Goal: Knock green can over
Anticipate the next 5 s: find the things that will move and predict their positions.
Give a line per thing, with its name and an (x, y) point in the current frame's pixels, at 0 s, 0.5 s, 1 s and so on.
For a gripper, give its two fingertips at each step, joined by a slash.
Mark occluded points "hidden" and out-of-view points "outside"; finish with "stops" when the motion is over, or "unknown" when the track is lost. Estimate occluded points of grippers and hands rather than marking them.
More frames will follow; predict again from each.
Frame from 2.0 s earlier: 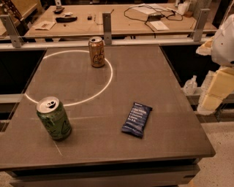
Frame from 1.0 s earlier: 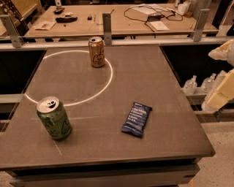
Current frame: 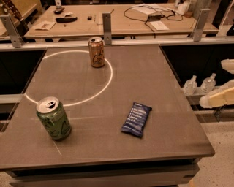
robot gripper: (201, 103)/(222, 64) (192, 102)/(211, 63) (182, 101)/(200, 62) (175, 100)/(190, 59) (171, 102)/(184, 58) (165, 106)/(172, 61) (155, 116)/(150, 67) (126, 128)/(127, 76) (113, 132)/(116, 79) (107, 133)/(111, 80) (93, 137)/(98, 84)

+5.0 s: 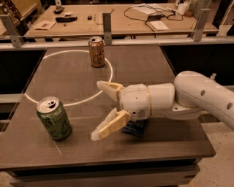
green soda can: (54, 119) (54, 119) (54, 119) (54, 119) (48, 122) (44, 125) (44, 125) (48, 116) (60, 91) (60, 76) (57, 84)
robot gripper: (93, 137)/(98, 84) (73, 143)/(81, 88) (54, 149)/(64, 91) (38, 155)/(50, 94) (27, 152)/(37, 99) (19, 147)/(27, 104) (20, 145)/(25, 107) (26, 136)/(29, 99) (42, 114)/(39, 77) (51, 105)/(36, 66) (60, 111)/(31, 79)

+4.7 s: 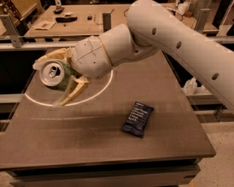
green soda can: (59, 76) (56, 88) (55, 99) (58, 102) (63, 104) (67, 105) (70, 108) (70, 112) (69, 114) (70, 114) (75, 114)
robot gripper: (54, 105)/(34, 67) (63, 114)/(30, 85) (66, 122)/(31, 97) (71, 122)/(37, 100) (75, 122)/(42, 102) (78, 121)/(47, 102) (80, 123)/(50, 105) (80, 125)/(51, 109) (78, 127)/(49, 111) (81, 126)/(48, 108) (90, 126)/(47, 101)

